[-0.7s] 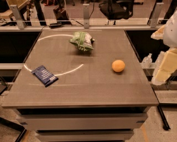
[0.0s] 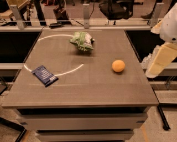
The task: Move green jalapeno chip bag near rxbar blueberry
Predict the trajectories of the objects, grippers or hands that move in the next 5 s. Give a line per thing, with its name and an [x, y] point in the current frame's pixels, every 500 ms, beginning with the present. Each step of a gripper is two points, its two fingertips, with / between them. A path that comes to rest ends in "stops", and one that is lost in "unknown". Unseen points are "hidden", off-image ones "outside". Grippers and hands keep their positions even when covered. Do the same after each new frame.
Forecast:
robot gripper with yellow fingers: [149, 76]/[152, 31] [140, 65]/[149, 24] [130, 53]/[146, 18] [122, 47]/[142, 16] [114, 51]/[135, 23] [107, 55]/[129, 30] [99, 58]/[121, 36] [91, 58]/[113, 39] [87, 54]/[107, 37] [82, 52]/[100, 35] [78, 50]/[92, 35]

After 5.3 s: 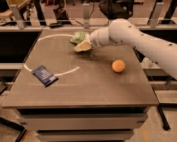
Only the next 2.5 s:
green jalapeno chip bag: [82, 41] [82, 42] [81, 42] [76, 39] [69, 40] [67, 44]
robot gripper with yellow fingers: [76, 49]/[87, 36] [78, 48]/[86, 38] [80, 47]/[84, 40] [79, 44]/[81, 38] [75, 44]/[77, 37] [74, 47]/[76, 40]

